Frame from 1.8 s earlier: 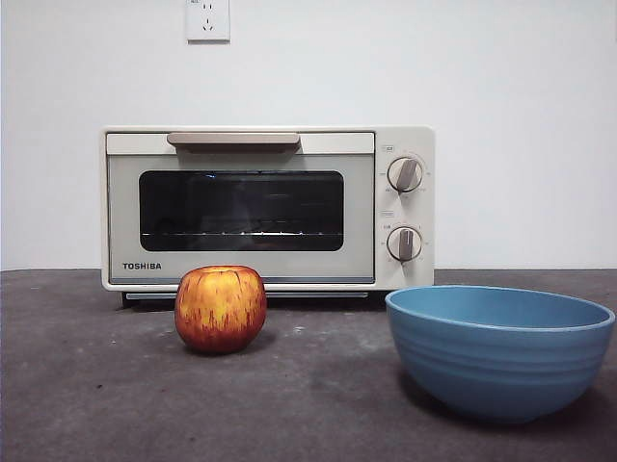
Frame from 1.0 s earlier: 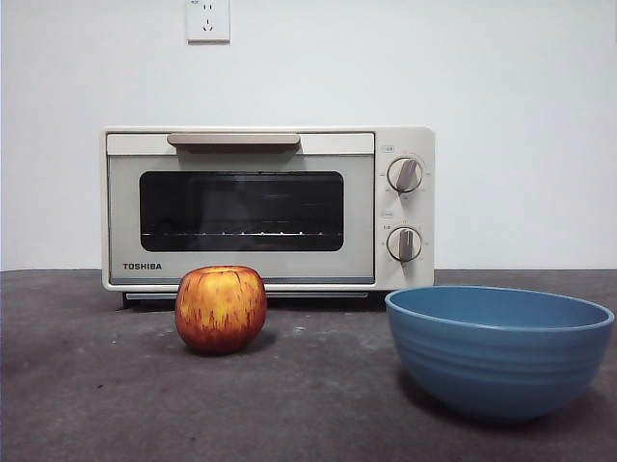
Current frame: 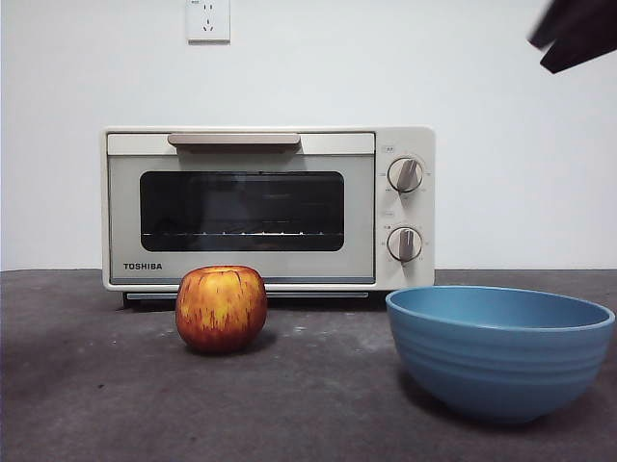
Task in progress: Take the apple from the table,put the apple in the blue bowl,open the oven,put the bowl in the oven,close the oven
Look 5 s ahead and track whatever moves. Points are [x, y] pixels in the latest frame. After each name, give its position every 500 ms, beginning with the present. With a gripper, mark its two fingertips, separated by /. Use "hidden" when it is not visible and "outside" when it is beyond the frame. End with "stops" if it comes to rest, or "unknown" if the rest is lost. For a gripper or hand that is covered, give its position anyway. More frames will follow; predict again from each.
red and yellow apple: [221, 309] [221, 309] [221, 309] [221, 309] [221, 309] [230, 242] [326, 148] [463, 224] [480, 294] [484, 336] [482, 336]
right gripper: [532, 42]/[547, 68] [476, 19]/[535, 97] [307, 57]/[385, 122] [171, 209]/[262, 224] [174, 281]/[263, 274] [185, 251]/[272, 243] [277, 158]/[373, 150] [409, 244]/[522, 212] [424, 316]/[533, 286] [433, 326]/[522, 294] [503, 171]/[588, 171]

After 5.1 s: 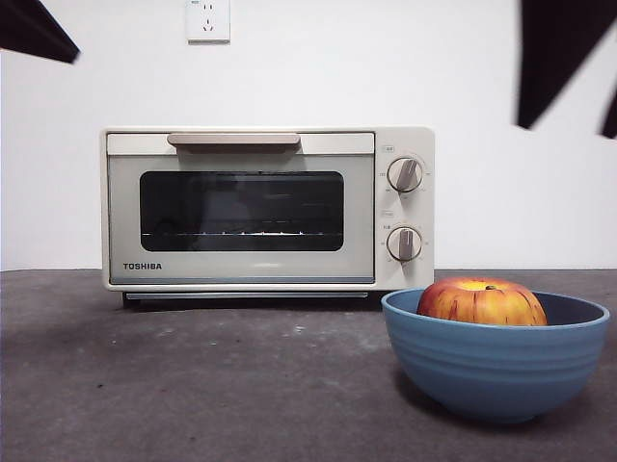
red and yellow apple: [481, 336] [481, 336] [481, 336] [483, 336] [483, 336] [483, 336] [483, 336] [476, 327] [331, 179] [273, 177] [277, 189]
blue bowl: [496, 353] [496, 353] [496, 353] [497, 353] [497, 353] [497, 353] [497, 353] [490, 347] [332, 204] [265, 188] [270, 197]
oven door with glass window: [241, 208] [241, 208] [241, 209] [231, 229] [222, 278] [220, 299] stops
left gripper: [72, 62]/[78, 52] [174, 100]/[178, 93] [216, 137]/[223, 133] [219, 198]/[228, 192] [204, 151]/[213, 145] [99, 65]/[110, 57] outside outside outside outside outside
right gripper: [523, 126]/[607, 136] [596, 18]/[615, 84] [615, 155]/[615, 160] [615, 176]/[615, 177] [615, 200]/[615, 202] [578, 261]/[615, 264] [561, 329]/[606, 332] [551, 344]/[588, 344] [394, 203]/[408, 207] [316, 196]/[321, 200] [314, 206]/[319, 209]

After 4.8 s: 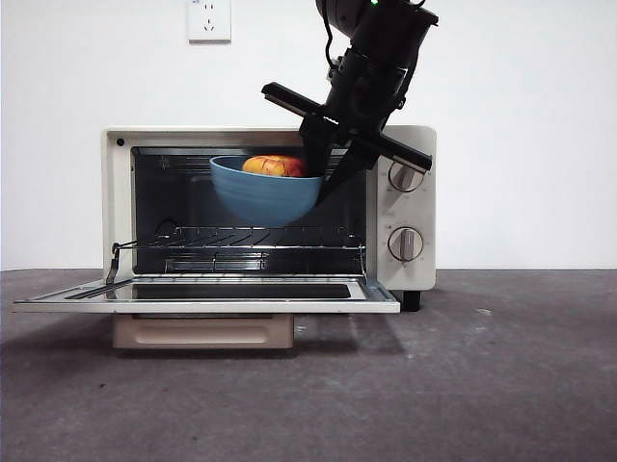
red and yellow apple: [275, 184] [279, 196] [270, 201] [263, 203] [263, 203] [263, 203] [263, 203] [263, 203] [263, 203] [271, 199] [272, 198]
blue bowl: [267, 192] [273, 203] [266, 211] [260, 213] [260, 213] [260, 213] [260, 213] [260, 213] [260, 213] [268, 209] [269, 207]
oven door with glass window: [220, 299] [220, 299] [220, 299] [220, 299] [220, 299] [220, 299] [220, 299] [220, 299] [220, 299] [226, 288] [235, 249]
left gripper: outside outside outside outside outside [17, 81]/[28, 71] [21, 162]/[30, 153] [23, 242]/[30, 233] [37, 322]/[44, 313] [72, 322]/[78, 313] [103, 252]/[108, 244]
right gripper: [312, 201]/[317, 204] [317, 212]/[322, 214] [306, 211]/[325, 218] [298, 186]/[324, 198] [302, 119]/[331, 132] [306, 71]/[337, 84] outside outside outside outside outside

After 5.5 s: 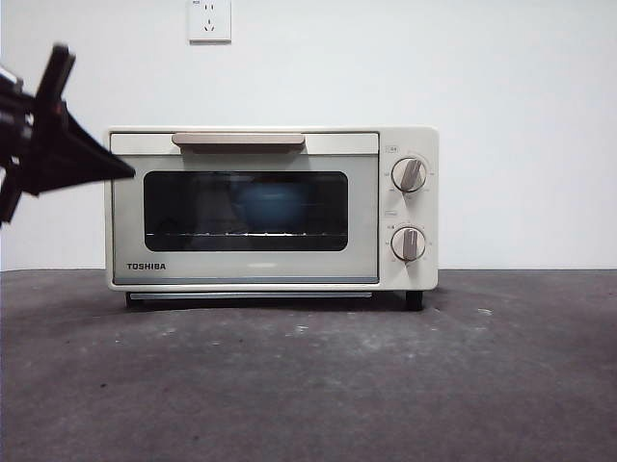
left gripper: [131, 177]/[135, 171] [60, 67]/[67, 59] outside outside outside outside outside outside outside outside outside

